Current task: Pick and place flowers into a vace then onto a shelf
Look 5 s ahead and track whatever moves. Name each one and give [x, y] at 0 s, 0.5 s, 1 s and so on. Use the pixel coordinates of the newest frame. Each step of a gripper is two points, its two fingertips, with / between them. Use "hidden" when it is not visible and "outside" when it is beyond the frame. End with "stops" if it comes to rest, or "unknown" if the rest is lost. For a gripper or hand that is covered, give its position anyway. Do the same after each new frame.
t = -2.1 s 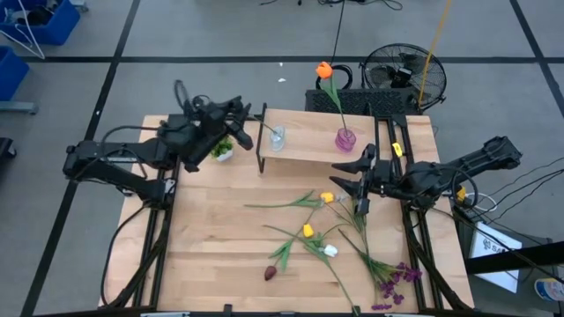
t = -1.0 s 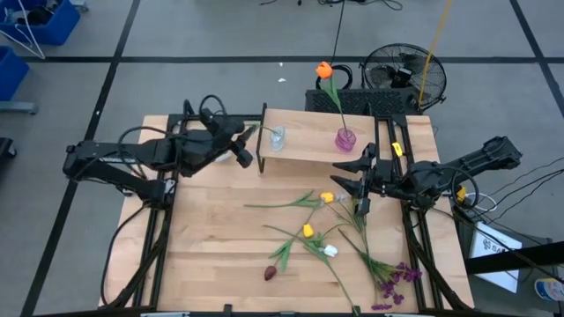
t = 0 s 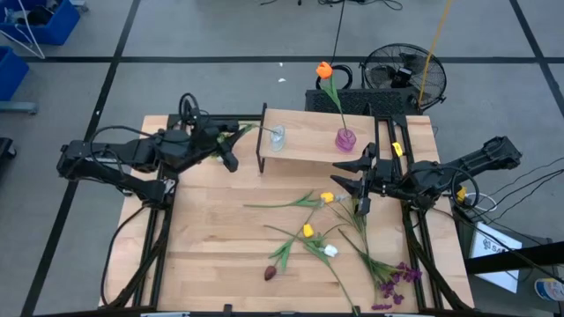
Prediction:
black tulip: [236, 131] [236, 129] [236, 127] [236, 122] [236, 121] [238, 118] [240, 117] [244, 115] [257, 110] [257, 104] [252, 112]
robot's left gripper: [239, 120]/[246, 128] [240, 119]/[246, 128] [250, 118]/[256, 126] [248, 113]/[254, 122] [246, 107]/[252, 116] [256, 113]/[262, 121] [255, 110]/[262, 118] [255, 109]/[261, 117] [244, 101]/[251, 109] stops
robot's right gripper: [331, 175]/[333, 165] [331, 175]/[333, 165] [333, 173]/[334, 162] [338, 164]/[340, 154] [318, 158]/[319, 148] [276, 137]/[280, 127] [262, 128]/[267, 117] [266, 118]/[266, 117] [267, 118]/[267, 118] [270, 112]/[272, 109] [272, 114]/[276, 107]

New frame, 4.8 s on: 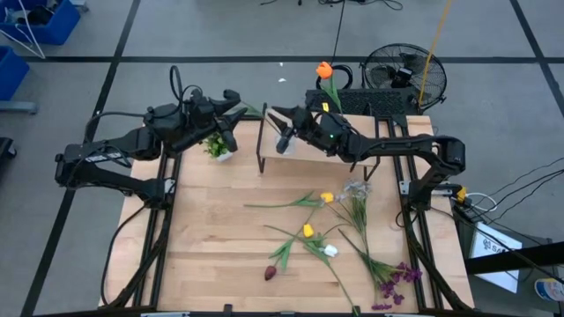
dark red tulip: [287, 247] [287, 247] [287, 247] [287, 247] [287, 247] [285, 244] [278, 219] [307, 167] [344, 112] [356, 96] [352, 94]
robot's left gripper: [241, 99]/[247, 108] [243, 128]/[244, 138] [245, 219]/[246, 228] [249, 231]/[250, 240] [249, 226]/[250, 235] [249, 227]/[250, 236] [250, 231]/[251, 240] [260, 229]/[259, 239] [263, 221]/[263, 230] stops
robot's right gripper: [268, 113]/[272, 108] [292, 133]/[294, 126] [307, 212]/[306, 204] [294, 235]/[288, 224] [286, 250]/[280, 240] [287, 247]/[283, 240] [277, 228]/[277, 228] [321, 115]/[322, 114] [352, 97]/[352, 97] [358, 93]/[358, 93] [350, 95]/[352, 93]

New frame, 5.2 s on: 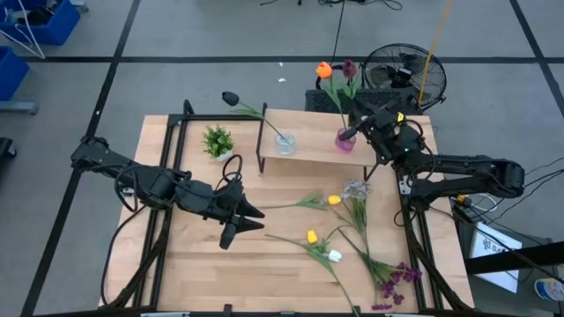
dark red tulip: [350, 93] [338, 99] stops
yellow tulip: [305, 203] [305, 203] [305, 203] [305, 203] [305, 203] [305, 203] [304, 203] [302, 183] [299, 150] [296, 116] [305, 106]
robot's left gripper: [265, 216]/[264, 226] [265, 216]/[264, 226] [265, 216]/[264, 226] [274, 217]/[276, 226] [304, 200]/[308, 207] [300, 197]/[304, 203] [300, 207]/[301, 208] [305, 209]/[305, 209] [266, 149]/[266, 149] [285, 117]/[285, 117] [307, 112]/[307, 112]
robot's right gripper: [347, 96]/[351, 94] [345, 101]/[350, 97] [355, 121]/[359, 114] [348, 181]/[344, 174] [351, 191]/[347, 184] [353, 202]/[347, 196] [355, 209]/[350, 202] [355, 209]/[349, 202] [355, 209]/[349, 202] [359, 205]/[353, 198] [360, 205]/[355, 197]

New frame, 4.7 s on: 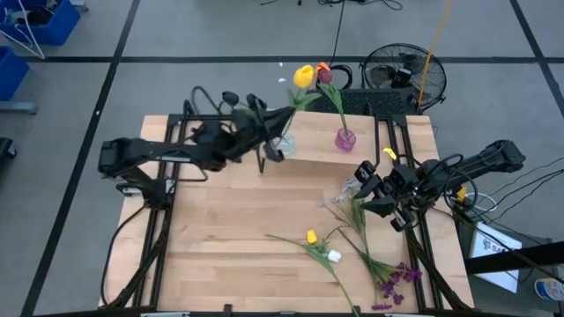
yellow tulip: [295, 103] [311, 108] [310, 107] [312, 110] [325, 121] [338, 137] stops
robot's left gripper: [295, 110]/[295, 110] [309, 112]/[309, 112] [309, 110]/[309, 110] [312, 113]/[312, 113] [317, 116]/[317, 117] [313, 106]/[314, 110] [299, 95]/[301, 100] [258, 99]/[259, 106] [218, 108]/[218, 117] [221, 110]/[221, 118] [226, 113]/[227, 122]
robot's right gripper: [361, 204]/[355, 197] [360, 205]/[354, 198] [358, 207]/[353, 199] [358, 207]/[353, 199] [358, 207]/[353, 199] [357, 207]/[352, 199] [332, 186]/[331, 181] [349, 161]/[351, 155] [361, 143]/[366, 139] [349, 139]/[358, 134] [338, 138]/[344, 133]

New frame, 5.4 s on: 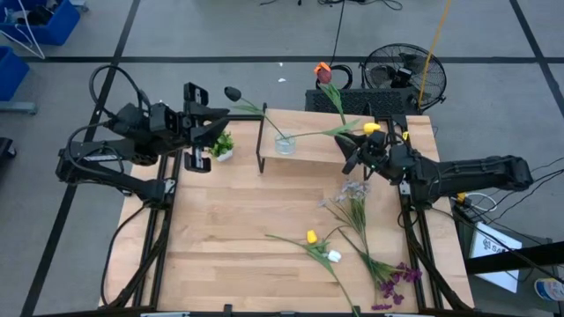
black tulip: [253, 109] [252, 110] [251, 112] [247, 109] [240, 105] [240, 105] [240, 105] [240, 105] stops
clear glass vase: [285, 144] [285, 144] [285, 144] [281, 143] [274, 142] [274, 142] [274, 142] [275, 140] [276, 138] stops
yellow tulip: [336, 132] [334, 129] [324, 123] [312, 122] [305, 122] [305, 123] [305, 124] [306, 120] [307, 117] stops
robot's left gripper: [229, 111]/[229, 120] [229, 111]/[229, 120] [229, 109]/[229, 118] [234, 111]/[234, 119] [236, 113]/[237, 121] [254, 126]/[254, 133] [260, 165]/[260, 165] [270, 149]/[270, 149] [275, 141]/[275, 141] [279, 146]/[279, 146] [285, 194]/[286, 196]
robot's right gripper: [335, 136]/[339, 133] [335, 132]/[335, 131] [324, 128]/[324, 128] [305, 126]/[306, 125] [306, 128]/[311, 121] [327, 137]/[331, 129] [343, 153]/[344, 149] [340, 154]/[340, 154] [339, 154]/[339, 154] [339, 157]/[339, 157] [342, 221]/[342, 221]

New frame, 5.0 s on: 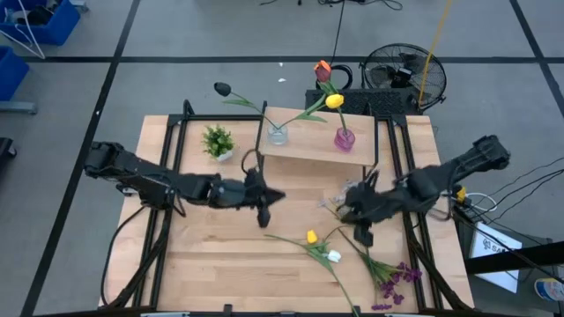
white tulip: [309, 247] [309, 247] [309, 247] [309, 247] [309, 247] [308, 250] [303, 258] [288, 200] [276, 164] stops
pale blue flower bunch: [354, 213] [354, 213] [353, 214] [347, 215] [345, 213] [339, 214] [325, 216] [345, 172] [384, 152] [389, 113] [371, 91]
robot's left gripper: [285, 194]/[286, 196] [285, 216]/[287, 224] [285, 218]/[287, 224] [285, 218]/[287, 225] [285, 218]/[287, 224] [286, 211]/[289, 217] [286, 209]/[289, 215] [286, 213]/[288, 220] [286, 213]/[288, 219] [287, 204]/[289, 210] [287, 205]/[290, 211]
robot's right gripper: [342, 221]/[342, 221] [355, 235]/[357, 231] [369, 227]/[375, 224] [357, 234]/[363, 231] [349, 224]/[355, 222] [347, 225]/[351, 223] [336, 223]/[336, 223] [356, 178]/[356, 178] [379, 160]/[379, 160] [379, 119]/[379, 119] [363, 106]/[363, 106]

